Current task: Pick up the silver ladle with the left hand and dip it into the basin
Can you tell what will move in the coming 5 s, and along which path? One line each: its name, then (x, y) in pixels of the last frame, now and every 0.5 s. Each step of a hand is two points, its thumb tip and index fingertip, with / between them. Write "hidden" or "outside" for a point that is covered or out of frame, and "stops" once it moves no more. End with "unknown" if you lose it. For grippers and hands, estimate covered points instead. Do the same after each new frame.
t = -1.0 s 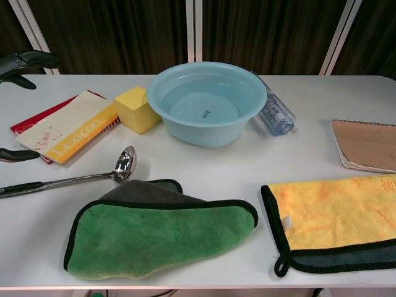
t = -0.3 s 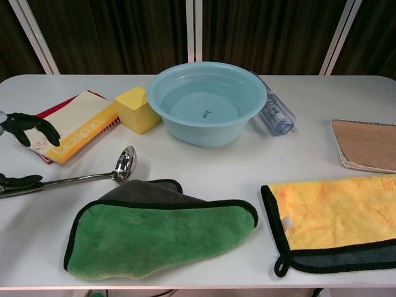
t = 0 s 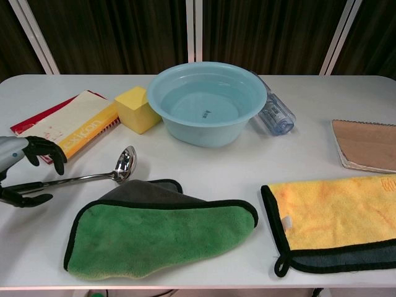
silver ladle: (73, 179) (73, 179) (73, 179) (73, 179) (73, 178) (73, 179) (75, 181) (81, 167) (83, 154) (89, 137) (99, 110)
left robot hand: (52, 196)/(61, 173) (58, 188)/(64, 173) (59, 187)/(63, 175) (61, 183)/(62, 176) (61, 182)/(61, 176) (61, 183)/(62, 177) (62, 185)/(63, 178) (59, 165)/(61, 158) (57, 150)/(60, 143) (61, 133)/(64, 126) (69, 106)/(72, 99)

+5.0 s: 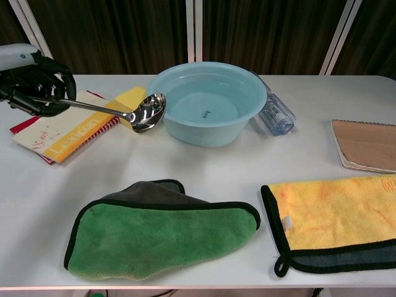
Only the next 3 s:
silver ladle: (99, 110) (134, 72) (172, 72) (178, 85) (182, 96) (182, 94) (173, 79)
left robot hand: (69, 106)/(72, 99) (113, 66)/(115, 58) (151, 63)/(153, 55) (156, 75)/(159, 67) (161, 86)/(164, 78) (160, 83)/(163, 76) (150, 66)/(153, 59)

